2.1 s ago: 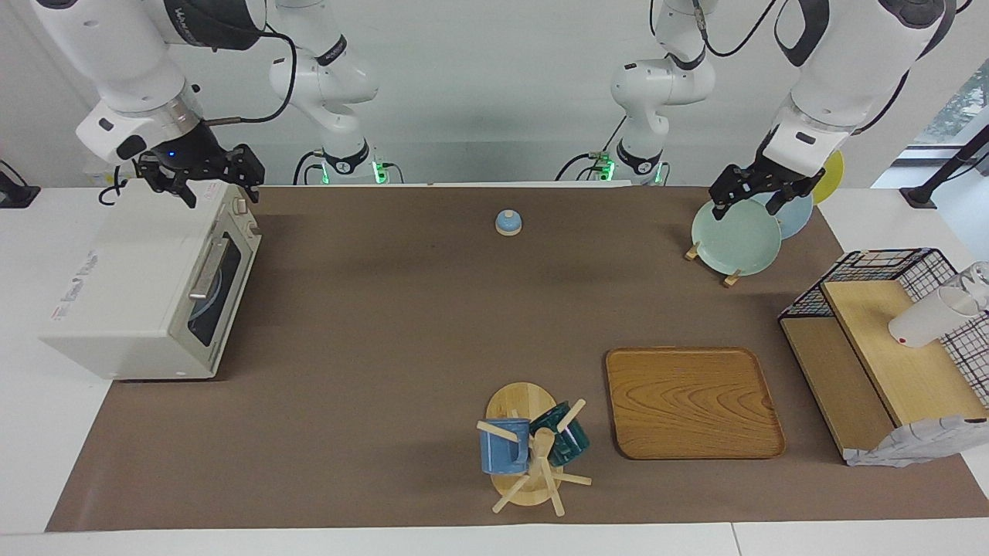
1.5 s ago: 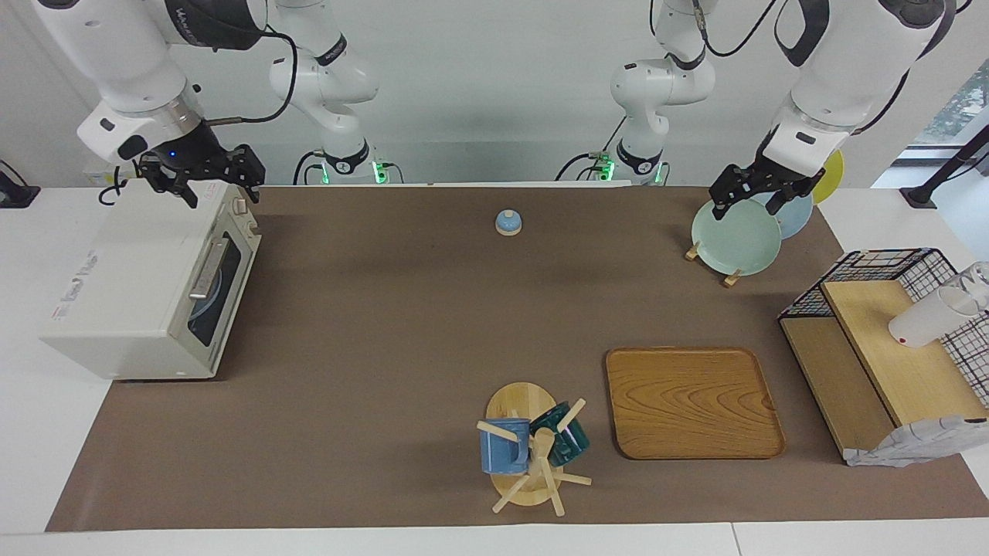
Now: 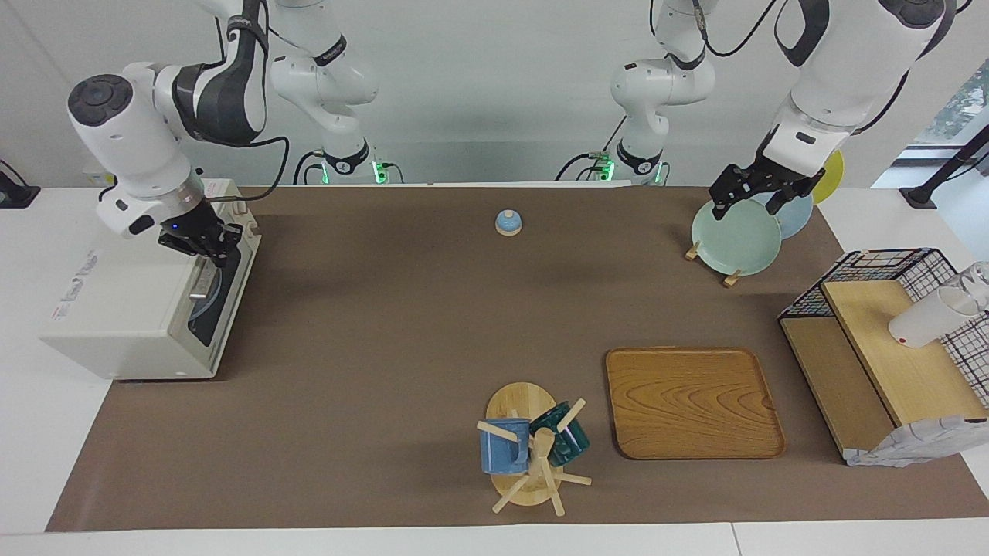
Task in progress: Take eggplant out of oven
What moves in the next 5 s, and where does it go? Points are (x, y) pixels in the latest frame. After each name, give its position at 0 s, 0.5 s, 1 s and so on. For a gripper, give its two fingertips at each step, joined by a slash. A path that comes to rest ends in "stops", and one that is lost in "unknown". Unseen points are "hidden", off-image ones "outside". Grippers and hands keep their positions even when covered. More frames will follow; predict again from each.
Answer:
oven door with glass window: (218, 292) (218, 292) (222, 290) (250, 297) (266, 309) stops
light blue plate: (215, 290) (215, 290) (215, 290) (215, 290) (215, 290) (215, 290) (215, 290) (215, 290) (215, 290) (223, 293) (236, 297)
dark purple eggplant: hidden hidden hidden (189, 299) (201, 297) (204, 297) (206, 297) (206, 297) (206, 297) (213, 299) (226, 303)
robot's right gripper: (216, 262)/(217, 262) (214, 266)/(215, 266) (232, 270)/(233, 270) (286, 292)/(286, 292) (307, 311)/(308, 311) (311, 317)/(312, 317) (315, 321)/(316, 321) (327, 316)/(327, 316) (274, 294)/(309, 295) (250, 299)/(274, 298) (257, 297)/(266, 296)

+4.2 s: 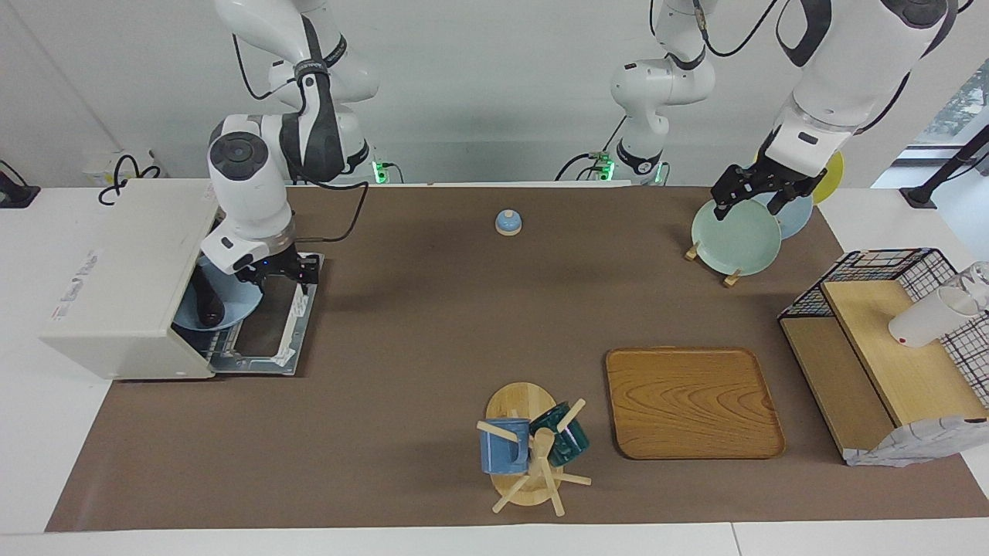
light blue plate: (215, 290) (229, 295) (242, 299) (266, 301) (350, 290) (437, 284) (487, 294) (510, 297) stops
dark purple eggplant: (206, 297) (219, 301) (232, 305) (256, 308) (341, 298) (430, 291) (481, 302) (505, 304) stops
robot's left gripper: (723, 215)/(772, 209) (723, 215)/(772, 209) (723, 215)/(772, 209) (723, 215)/(772, 209) (723, 215)/(772, 209) (728, 218)/(777, 211) (741, 220)/(789, 213) (743, 223)/(791, 214) (743, 226)/(789, 215) (698, 240)/(736, 221) (607, 278)/(630, 248)
robot's right gripper: (250, 289)/(288, 290) (251, 299)/(272, 298) (259, 294)/(260, 294) (311, 283)/(313, 283) (390, 276)/(391, 276) (484, 277)/(485, 277) (536, 277)/(538, 277) (543, 286)/(549, 284) (521, 282)/(538, 278) (404, 271)/(405, 271) (344, 302)/(345, 302)

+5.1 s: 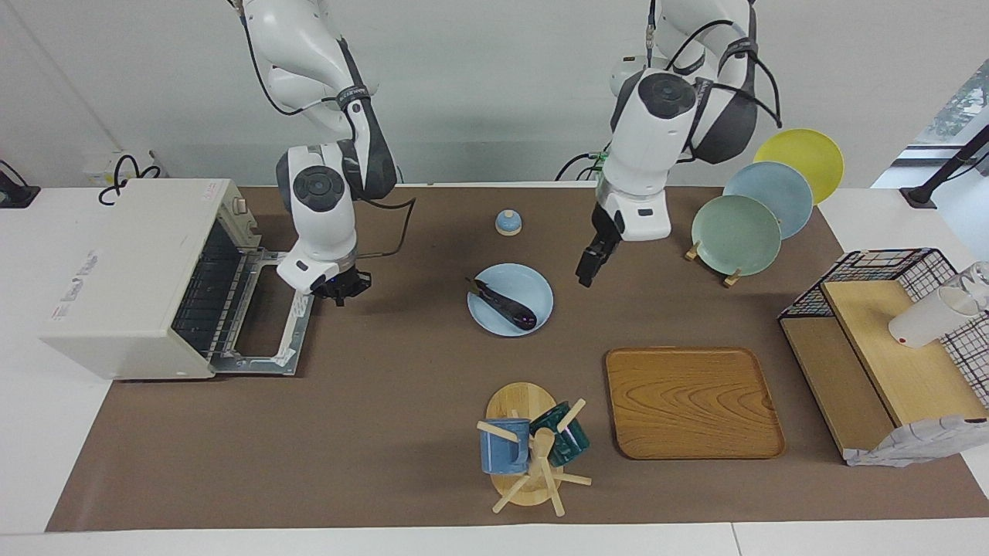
oven door with glass window: (270, 312) (270, 312) (270, 312) (270, 312) (269, 311) (257, 307) (234, 298) (218, 292) stops
dark purple eggplant: (505, 306) (505, 306) (505, 306) (507, 305) (515, 307) (556, 321) (627, 345) (679, 365) (687, 378) (692, 387) (691, 388)
robot's left gripper: (590, 284)/(612, 253) (517, 305)/(535, 272) (498, 321)/(511, 288) (500, 320)/(510, 294) (509, 320)/(514, 308) (558, 324)/(564, 312) (642, 349)/(654, 340) (674, 373)/(688, 368) (678, 387)/(693, 384) (682, 386)/(711, 382) (691, 372)/(735, 366)
robot's right gripper: (339, 303)/(340, 303) (331, 305)/(331, 305) (322, 309)/(322, 309) (318, 313)/(319, 313) (314, 314)/(315, 314) (299, 303)/(299, 303) (246, 277)/(246, 277) (214, 270)/(214, 270) (213, 240)/(225, 239) (214, 227)/(260, 223) (214, 218)/(271, 213)

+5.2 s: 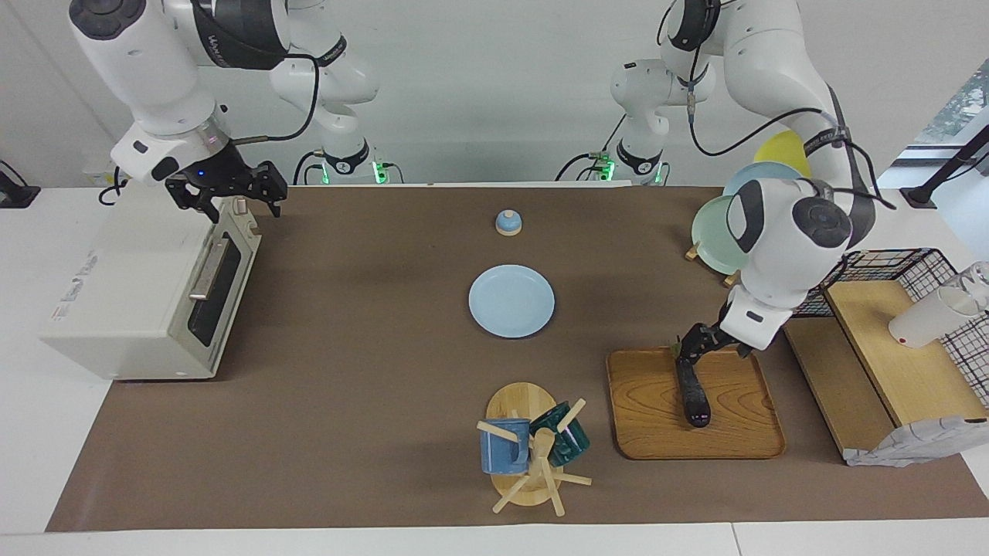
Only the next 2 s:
robot's left gripper: (701, 351)/(746, 344) (716, 281)/(766, 272) (701, 223)/(750, 215) (691, 213)/(738, 205) (697, 208)/(745, 199)
robot's right gripper: (219, 218)/(275, 213) (214, 214)/(271, 210) (201, 212)/(258, 209) stops

